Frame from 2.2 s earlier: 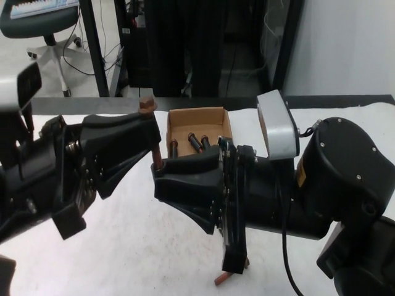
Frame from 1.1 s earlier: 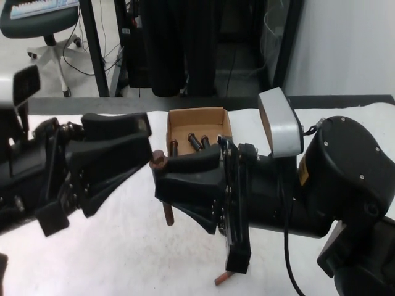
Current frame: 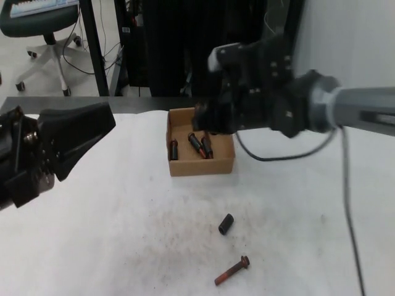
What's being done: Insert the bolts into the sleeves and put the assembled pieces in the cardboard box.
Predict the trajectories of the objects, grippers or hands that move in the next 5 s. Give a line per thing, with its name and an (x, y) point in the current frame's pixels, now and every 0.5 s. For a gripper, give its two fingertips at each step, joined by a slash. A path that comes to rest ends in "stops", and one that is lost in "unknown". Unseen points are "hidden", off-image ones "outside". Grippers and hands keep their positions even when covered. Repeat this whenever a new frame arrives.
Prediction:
rusty bolt: (203, 121) (208, 120) (220, 135) (217, 140) (211, 142) (209, 142) hidden hidden hidden (209, 142) (209, 142)
black sleeve: (202, 118) (206, 116) (220, 133) (216, 138) (210, 139) (207, 139) hidden hidden hidden (207, 139) (207, 139)
left gripper: (112, 115)/(108, 112) (105, 110)/(101, 106) (106, 113)/(102, 108) (124, 142)/(121, 138) (155, 185)/(153, 180) (214, 247)/(212, 241) (234, 272)/(226, 265) (236, 285)/(219, 276) (236, 295)/(220, 288) (238, 293)/(222, 282) (237, 286)/(225, 277)
right gripper: (195, 123)/(201, 113) (196, 117)/(206, 112) (201, 120)/(218, 117) (241, 92)/(252, 86) (286, 93)/(290, 84) (316, 212)/(317, 204) (324, 226)/(325, 218) (341, 233)/(342, 226) (367, 233)/(368, 226) stops

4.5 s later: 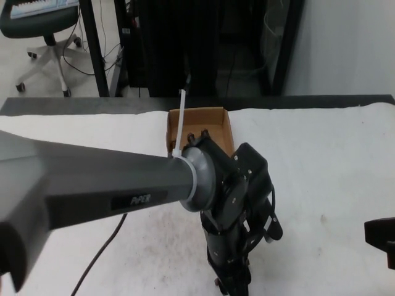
rusty bolt: (233, 271) (232, 271) (231, 271) (223, 270) (189, 267) (156, 264) (134, 267) (132, 279) (133, 283) (135, 286) (135, 287)
black sleeve: hidden hidden hidden hidden hidden hidden (226, 224) (226, 224) (222, 227) (220, 229) hidden
left gripper: (238, 293)/(222, 282) (237, 286)/(225, 277) (236, 279)/(227, 271) (228, 272)/(223, 265) (194, 264)/(189, 256) (160, 255)/(155, 247) (138, 255)/(133, 247) (137, 268)/(131, 260) (138, 271)/(132, 263) (139, 274)/(133, 266) (139, 276)/(133, 267)
right gripper: (366, 234)/(367, 228) (365, 235)/(367, 228) (365, 235)/(366, 228) (356, 235)/(357, 228) (314, 231)/(318, 223) (273, 227)/(278, 218) (247, 226)/(251, 215) (245, 229)/(244, 216) (240, 228)/(237, 215) (235, 231)/(232, 218) (229, 253)/(227, 234)

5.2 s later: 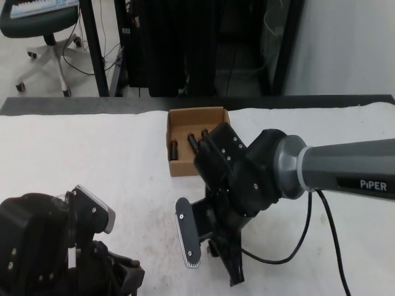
black sleeve: hidden (217, 231) (217, 231) hidden hidden hidden (212, 238) stops
right gripper: (215, 255)/(212, 234) (223, 242)/(218, 226) (222, 242)/(217, 226) (217, 241)/(216, 225) (208, 230)/(211, 216) (205, 231)/(209, 216) (212, 238)/(214, 223) (213, 237)/(214, 221) (210, 245)/(213, 229) (210, 246)/(213, 229) (209, 243)/(212, 229)

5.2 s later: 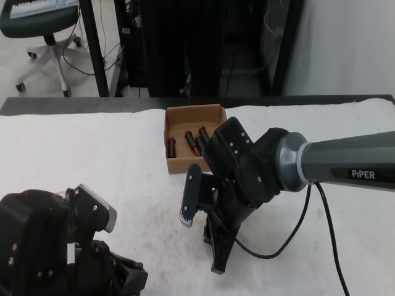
rusty bolt: (136, 290) (136, 291) (136, 292) (136, 291) (135, 287) (134, 283) (132, 279) (131, 275) stops
black sleeve: (212, 236) (213, 234) (214, 234) (214, 233) (215, 233) (216, 232) (221, 230) (225, 228) (227, 226) (227, 226) (228, 201)
left gripper: (142, 278)/(135, 269) (142, 279)/(135, 270) (141, 281)/(135, 272) (141, 281)/(134, 273) (140, 281)/(132, 276) (139, 278)/(131, 276) (139, 272)/(131, 269) (138, 266)/(130, 263) (138, 262)/(128, 258) (140, 262)/(125, 256) (140, 264)/(125, 258)
right gripper: (209, 241)/(212, 228) (210, 240)/(213, 228) (212, 241)/(214, 228) (212, 241)/(214, 227) (212, 240)/(215, 227) (214, 238)/(217, 226) (217, 236)/(221, 224) (221, 233)/(225, 222) (224, 232)/(227, 221) (224, 232)/(228, 221) (224, 207)/(228, 195)

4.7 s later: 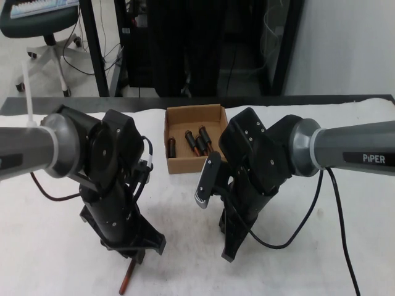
rusty bolt: (130, 273) (130, 273) (130, 273) (134, 265) (139, 256) (154, 200) (182, 94) (192, 120) (185, 114) (184, 115) (187, 122)
black sleeve: (227, 226) (228, 184) (231, 184) (232, 181) (233, 178) (243, 141) (238, 158) (202, 188) (201, 176) (201, 172) (202, 172)
left gripper: (140, 262)/(125, 256) (139, 265)/(124, 259) (138, 273)/(124, 267) (142, 263)/(130, 259) (145, 254)/(135, 250) (160, 194)/(152, 192) (184, 88)/(180, 83) (196, 112)/(190, 107) (188, 105)/(183, 101) (187, 107)/(181, 101) (190, 112)/(184, 107)
right gripper: (224, 232)/(228, 221) (224, 191)/(228, 178) (227, 191)/(231, 179) (228, 187)/(233, 176) (229, 184)/(234, 172) (241, 147)/(244, 136) (236, 163)/(238, 154) (199, 194)/(202, 183) (198, 182)/(202, 170) (198, 178)/(202, 166) (199, 178)/(202, 166)

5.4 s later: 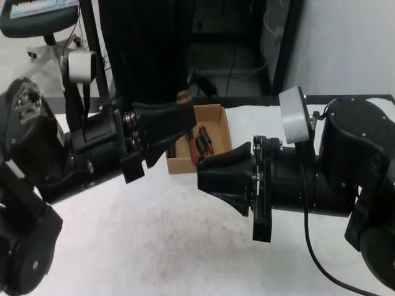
rusty bolt: (189, 127) (188, 124) (186, 121) (187, 120) (189, 121) (191, 122) (195, 133) (199, 150) (204, 166) (210, 163) (216, 133)
black sleeve: (203, 173) (203, 171) (203, 170) (202, 169) (202, 170) (201, 170) (202, 171) (203, 172) (205, 171) (208, 158) (214, 129)
left gripper: (192, 117)/(186, 112) (190, 114)/(185, 109) (188, 111)/(183, 106) (188, 110)/(182, 105) (190, 111)/(185, 106) (193, 112)/(187, 107) (196, 125)/(191, 119) (200, 147)/(195, 139) (197, 154)/(189, 142) (180, 154)/(171, 140) (152, 157)/(146, 149)
right gripper: (199, 179)/(203, 166) (199, 177)/(203, 165) (199, 176)/(203, 164) (199, 175)/(202, 163) (198, 176)/(202, 163) (198, 176)/(201, 164) (198, 177)/(202, 165) (199, 178)/(203, 166) (202, 177)/(205, 165) (205, 164)/(209, 152) (210, 133)/(216, 124)

